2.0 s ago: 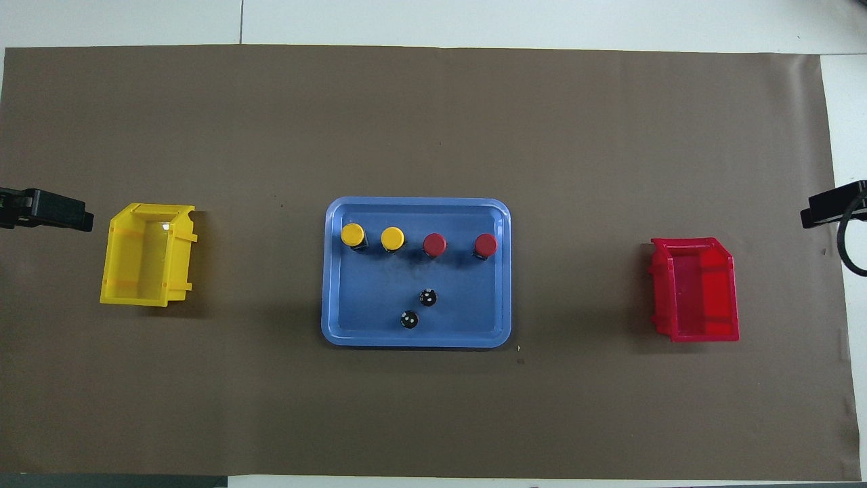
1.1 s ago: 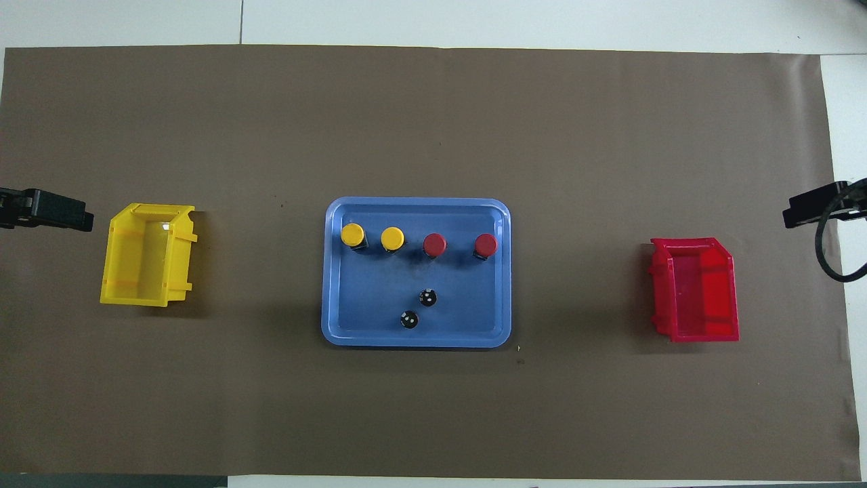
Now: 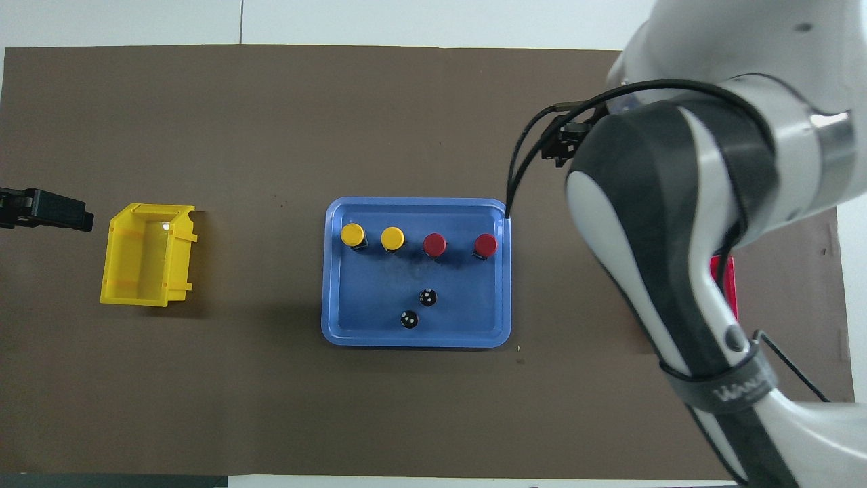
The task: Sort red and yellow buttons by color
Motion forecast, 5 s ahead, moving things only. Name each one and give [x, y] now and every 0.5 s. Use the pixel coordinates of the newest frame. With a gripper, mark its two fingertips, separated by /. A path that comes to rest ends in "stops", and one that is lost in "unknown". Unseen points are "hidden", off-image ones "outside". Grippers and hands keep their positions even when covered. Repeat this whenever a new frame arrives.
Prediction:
yellow button: [354, 236] [354, 236] [354, 236] [354, 236] [354, 236] [354, 236] [352, 239] [342, 239] [258, 228] [139, 222] [126, 247]
red button: [485, 245] hidden [485, 245] hidden hidden [578, 228] [703, 273] [713, 294] [707, 303] [699, 310] [697, 310]
robot's left gripper: [83, 221]/[10, 219] [83, 221]/[10, 219] [87, 230]/[15, 230] [213, 206]/[148, 216] [341, 199]/[290, 212] [366, 223]/[326, 233] [361, 230]/[332, 237] [355, 228]/[333, 234] [267, 216]/[242, 222] [130, 212]/[104, 214] [120, 243]/[96, 244]
robot's right gripper: [640, 155]/[568, 159] [523, 188]/[467, 189] [510, 234]/[462, 237] [502, 243]/[464, 246] [494, 245]/[473, 247] [580, 216]/[554, 218] [721, 272]/[697, 277] [739, 294]/[717, 299] [720, 301]/[699, 305] [710, 307]/[690, 312] [715, 306]/[686, 313]

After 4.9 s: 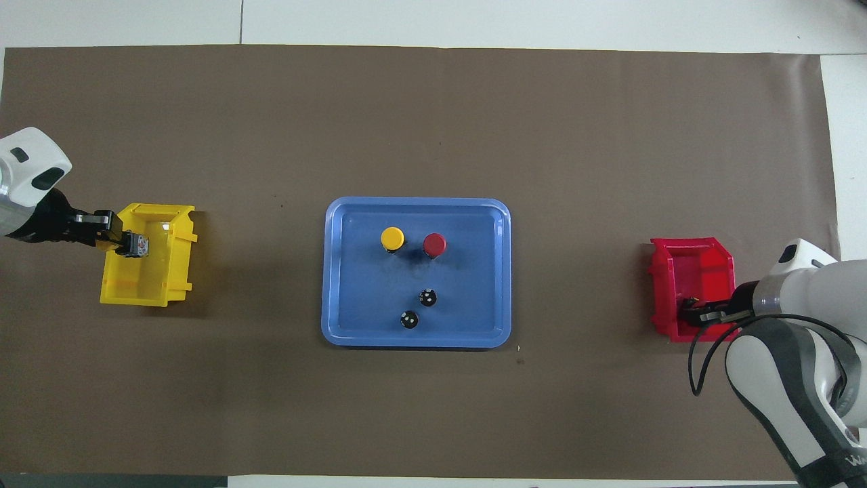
yellow button: [123, 244] [138, 263] [141, 272] [141, 272] [141, 272] [141, 272] [141, 272] hidden hidden [141, 272] [141, 272]
red button: [433, 245] [433, 245] [433, 245] [433, 245] [433, 245] [433, 245] hidden hidden [585, 226] [708, 242] [701, 259]
robot's left gripper: [118, 238]/[94, 239] [136, 258]/[113, 258] [144, 270]/[122, 270] [145, 269]/[123, 270] [147, 269]/[122, 269] [137, 258]/[109, 259] [168, 242]/[111, 245] [316, 233]/[259, 245] [391, 224]/[341, 239] [411, 228]/[367, 241] [404, 230]/[374, 240]
robot's right gripper: [714, 307]/[686, 314] [734, 286]/[702, 295] [663, 232]/[620, 239] [526, 184]/[478, 183] [455, 214]/[413, 213] [452, 232]/[413, 232] [453, 241]/[419, 241] [450, 239]/[428, 239] [612, 201]/[585, 204] [737, 234]/[713, 239] [721, 250]/[699, 255]

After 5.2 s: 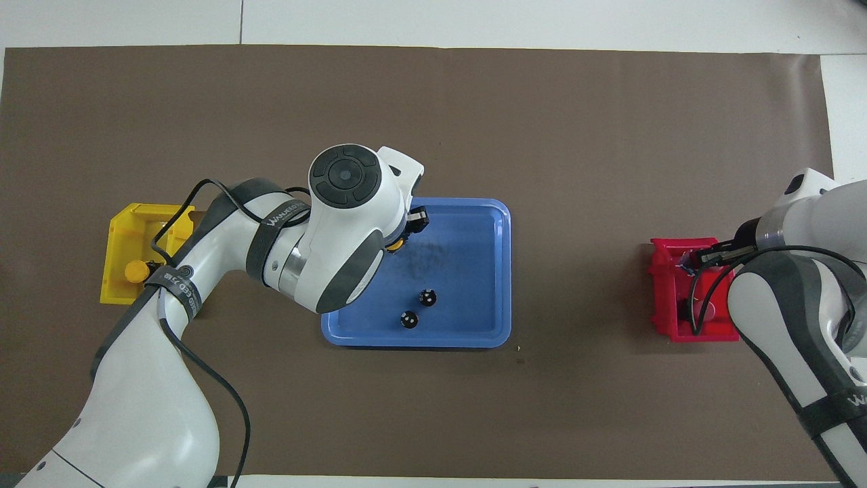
yellow button: [393, 240] [379, 239] [183, 206] [131, 212] [135, 218] [141, 224] [146, 230] stops
robot's left gripper: [402, 231]/[377, 240] [380, 229]/[357, 236] [186, 196]/[160, 200] [131, 201]/[107, 203] [132, 212]/[108, 213] [145, 224]/[122, 225] [148, 226]/[126, 227] [151, 227]/[127, 228] [147, 216]/[110, 218] [120, 201]/[61, 201] [86, 209]/[16, 206]
robot's right gripper: [717, 253]/[695, 258] [708, 263]/[687, 268] [704, 269]/[683, 274] [715, 264]/[683, 272] [759, 235]/[718, 246] [836, 215]/[770, 230] outside/[806, 219] outside/[805, 219] outside/[804, 220] outside/[802, 221] outside/[795, 222]

